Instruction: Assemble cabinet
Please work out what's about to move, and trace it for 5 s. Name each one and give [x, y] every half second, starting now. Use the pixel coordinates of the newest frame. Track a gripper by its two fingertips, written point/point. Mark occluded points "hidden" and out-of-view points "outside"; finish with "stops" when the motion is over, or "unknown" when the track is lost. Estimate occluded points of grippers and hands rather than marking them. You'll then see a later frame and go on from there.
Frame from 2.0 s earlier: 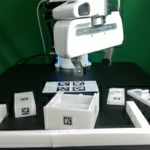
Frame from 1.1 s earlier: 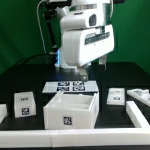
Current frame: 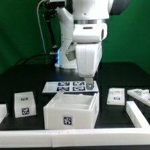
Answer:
white cabinet body: [71, 110] [71, 110] [71, 110] [71, 110] [72, 110] [73, 109] [73, 109] [82, 111] [92, 112] [103, 114] [112, 116]
gripper: [90, 88]/[93, 79] [90, 90]/[93, 80] [87, 95]/[90, 85] [86, 103]/[90, 92] [86, 102]/[89, 94] [87, 99]/[88, 98] [87, 99]/[88, 98] [89, 99]/[89, 99] [90, 100]/[90, 100] [104, 103]/[104, 102] [115, 104]/[115, 104]

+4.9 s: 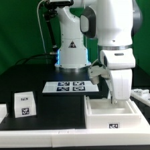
gripper: [115, 104]/[114, 104] [116, 106]/[114, 102] [116, 108]/[111, 98] [117, 91]/[112, 82] [128, 88]/[122, 81] [131, 88]/[119, 82] [138, 88]/[124, 82] [149, 91]/[133, 85] outside/[138, 92] [148, 98]/[141, 94] [143, 96]/[142, 96]

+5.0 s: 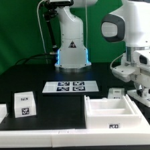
white cabinet door with handle: [143, 97] [137, 88] [121, 86] [109, 85] [110, 88] [111, 89] [111, 89] [111, 89] [112, 90] [112, 90] [113, 90]
gripper: [143, 96]/[142, 96] [136, 87]/[135, 86] [110, 80]/[109, 80] [107, 83]/[107, 83] [111, 85]/[111, 85] [109, 87]/[108, 86] [109, 87]/[108, 86] [111, 87]/[111, 86] [111, 87]/[110, 87] stops

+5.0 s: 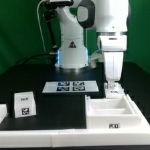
white cabinet door with handle: [113, 90] [114, 90] [114, 93] [113, 94] [114, 97] [118, 101] [120, 103] [121, 106] stops
gripper: [111, 88]/[111, 87] [112, 88]/[112, 87] [111, 90]/[111, 90] [110, 92]/[109, 91] [111, 95]/[110, 94] [115, 98]/[114, 97] [117, 101]/[116, 100] [118, 104]/[117, 103] [116, 102]/[115, 100] [115, 101]/[112, 93] [110, 81]/[110, 74]

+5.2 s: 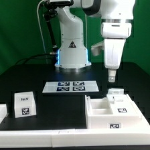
white cabinet door with handle: [116, 97] [116, 97] [116, 97] [116, 97] [116, 97] [112, 92] [102, 87] [96, 88] [95, 89] stops
gripper: [112, 80]/[113, 74] [117, 89]/[119, 82] [117, 96]/[119, 88] [115, 98]/[117, 91] [116, 95]/[116, 94] [113, 91]/[113, 90] [102, 81]/[102, 81] [95, 86]/[95, 85] stops

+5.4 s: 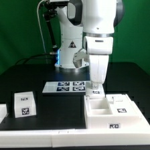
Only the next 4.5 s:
white cabinet door with handle: [95, 90] [94, 90] [93, 89] [94, 90] [95, 90] [96, 90] [96, 91] [96, 91] [96, 92] [96, 93]
gripper: [95, 88]/[95, 87] [94, 88]/[94, 87] [93, 87]/[92, 86] [93, 88]/[93, 87] [97, 88]/[97, 87] [95, 88]/[95, 87] [95, 88]/[95, 88] [96, 89]/[96, 88] [96, 89]/[95, 88] [95, 91]/[95, 91]

